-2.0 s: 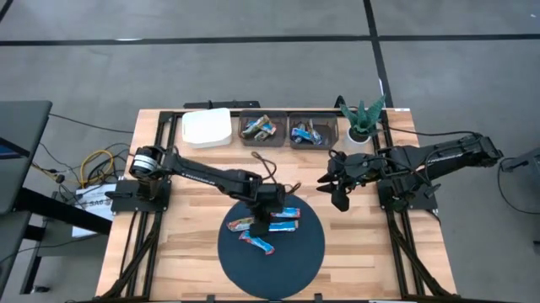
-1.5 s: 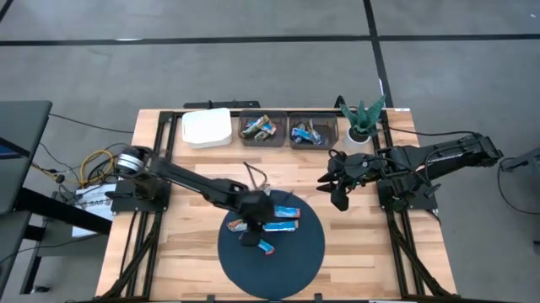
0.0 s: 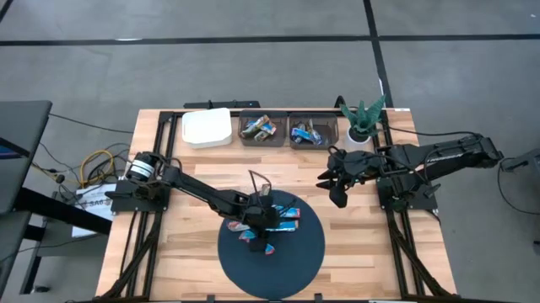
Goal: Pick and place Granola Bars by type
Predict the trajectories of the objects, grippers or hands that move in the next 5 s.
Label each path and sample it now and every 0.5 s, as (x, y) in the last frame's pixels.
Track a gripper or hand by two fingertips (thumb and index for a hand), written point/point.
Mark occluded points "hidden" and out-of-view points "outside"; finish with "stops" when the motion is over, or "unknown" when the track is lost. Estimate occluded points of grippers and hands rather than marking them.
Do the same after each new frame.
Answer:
light blue granola bar: (280, 226) (280, 226) (280, 225) (279, 200) (273, 158) (259, 120) (259, 125) (265, 138) stops
robot's left gripper: (275, 227)/(274, 234) (274, 226)/(274, 234) (273, 224)/(273, 231) (275, 222)/(275, 224) (269, 154)/(270, 155) (257, 127)/(258, 128) (256, 127)/(258, 128) (256, 123)/(260, 128) (250, 137)/(252, 142) (229, 142)/(230, 149) (226, 152)/(227, 158)
robot's right gripper: (316, 185)/(318, 179) (316, 195)/(316, 189) (316, 198)/(315, 192) (315, 198)/(315, 192) (311, 188)/(312, 181) (312, 154)/(315, 148) (312, 148)/(316, 143) (312, 149)/(316, 144) (306, 181)/(308, 175) (294, 207)/(295, 200) (285, 213)/(285, 206)

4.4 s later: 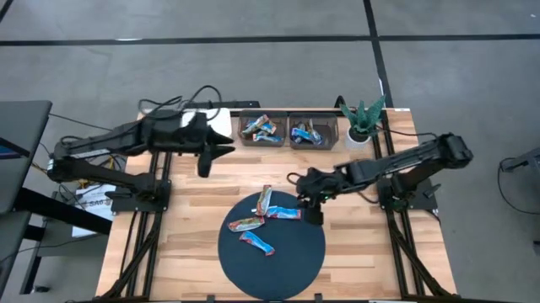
blue and green granola bar: (283, 213) (283, 213) (283, 213) hidden hidden (265, 167) (254, 145) (248, 135) (246, 132) stops
robot's left gripper: (234, 142)/(235, 148) (226, 152)/(227, 158) (225, 153)/(225, 159) (224, 153)/(225, 159) (223, 155)/(224, 161) (221, 147)/(223, 153) (232, 136)/(235, 143) (235, 120)/(239, 128) (244, 121)/(246, 128) stops
robot's right gripper: (297, 206)/(297, 199) (287, 212)/(287, 205) (279, 218)/(280, 212) (279, 215)/(279, 211) (274, 206)/(274, 206) (257, 158)/(257, 158) (248, 136)/(248, 136) (245, 133)/(245, 133) (243, 130)/(243, 130) stops

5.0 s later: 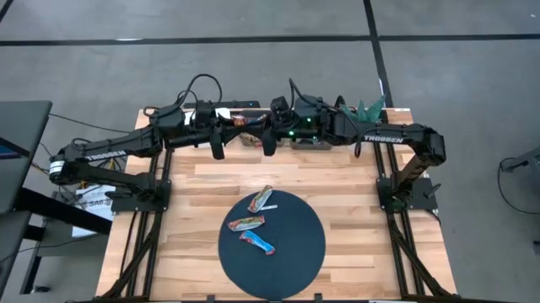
blue and green granola bar: (245, 131) (237, 127) (216, 115) (199, 106) (211, 121) (211, 127) (212, 132) stops
robot's left gripper: (245, 122)/(247, 125) (237, 118)/(238, 120) (215, 107)/(218, 109) (194, 97)/(198, 99) (196, 101)/(205, 106) (209, 107)/(216, 114) (204, 154)/(206, 160) (200, 175)/(201, 182) (200, 185)/(199, 190) (203, 190)/(202, 195) (219, 200)/(218, 206)
robot's right gripper: (243, 130)/(244, 127) (242, 132)/(245, 125) (245, 132)/(248, 125) (246, 132)/(248, 126) (246, 132)/(248, 126) (251, 147)/(253, 141) (274, 180)/(275, 174) (275, 201)/(276, 196) (269, 231)/(271, 226) (261, 228)/(262, 223) (272, 219)/(273, 213)

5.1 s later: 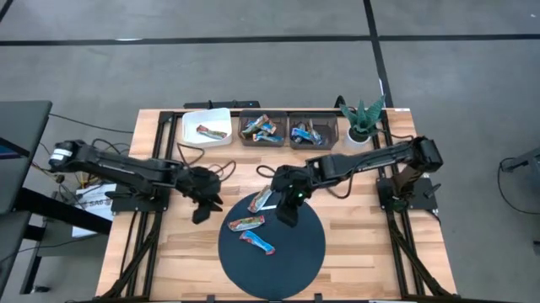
green and red granola bar: (246, 224) (246, 224) (246, 224) (247, 225) (249, 223) (238, 185) (214, 136) (202, 122) hidden (201, 125) (201, 125)
robot's left gripper: (223, 204)/(222, 210) (236, 224)/(236, 229) (241, 222)/(242, 228) (241, 224)/(241, 228) (241, 226)/(241, 226) (238, 191)/(238, 191) (210, 140)/(210, 140) (203, 126)/(206, 127) (218, 134)/(223, 137) (243, 174)/(245, 177) (250, 192)/(253, 195)
robot's right gripper: (275, 215)/(277, 210) (289, 204)/(289, 198) (292, 200)/(292, 193) (292, 201)/(291, 194) (292, 201)/(291, 193) (286, 193)/(285, 185) (273, 162)/(275, 155) (271, 155)/(273, 148) stops

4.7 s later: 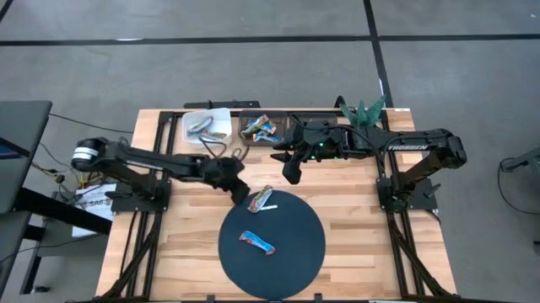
green and red granola bar: (261, 199) (261, 199) (261, 199) (262, 199) (264, 200) (265, 201) (268, 204) (270, 207) (270, 207) (267, 193) (254, 158)
human hand: outside outside outside outside (501, 205)/(489, 193) (447, 88)/(435, 92) outside outside outside outside outside
robot's left gripper: (248, 185)/(250, 189) (252, 197)/(255, 200) (255, 196)/(258, 199) (255, 194)/(260, 200) (259, 197)/(262, 202) (262, 199)/(263, 201) (261, 199)/(265, 207) (260, 205)/(264, 211) (264, 207)/(267, 211) (261, 201)/(262, 202) (252, 167)/(253, 167)

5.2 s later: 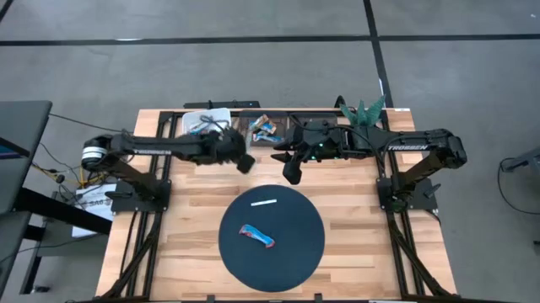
green and red granola bar: (246, 139) (230, 130) (218, 125) (221, 130) stops
bright blue granola bar: (256, 236) (256, 236) (256, 236) (256, 236) (256, 236) (256, 236) (257, 236) (258, 236) (259, 232) (257, 216) (240, 183)
robot's left gripper: (241, 150)/(242, 151) (216, 125)/(218, 126) (206, 121)/(210, 123) (229, 150)/(232, 155) (244, 207)/(243, 214) (251, 233)/(248, 244) (256, 226)/(253, 236) (257, 231)/(254, 242) (258, 233)/(257, 238) (256, 217)/(256, 220) (235, 161)/(236, 163)
robot's right gripper: (272, 156)/(274, 149) (274, 144)/(277, 137) (274, 144)/(277, 137) (273, 146)/(276, 140) (274, 152)/(277, 146) (275, 155)/(277, 148) (275, 157)/(277, 151) (275, 157)/(278, 151) (275, 157)/(278, 151) (275, 160)/(277, 153) (273, 161)/(275, 154)

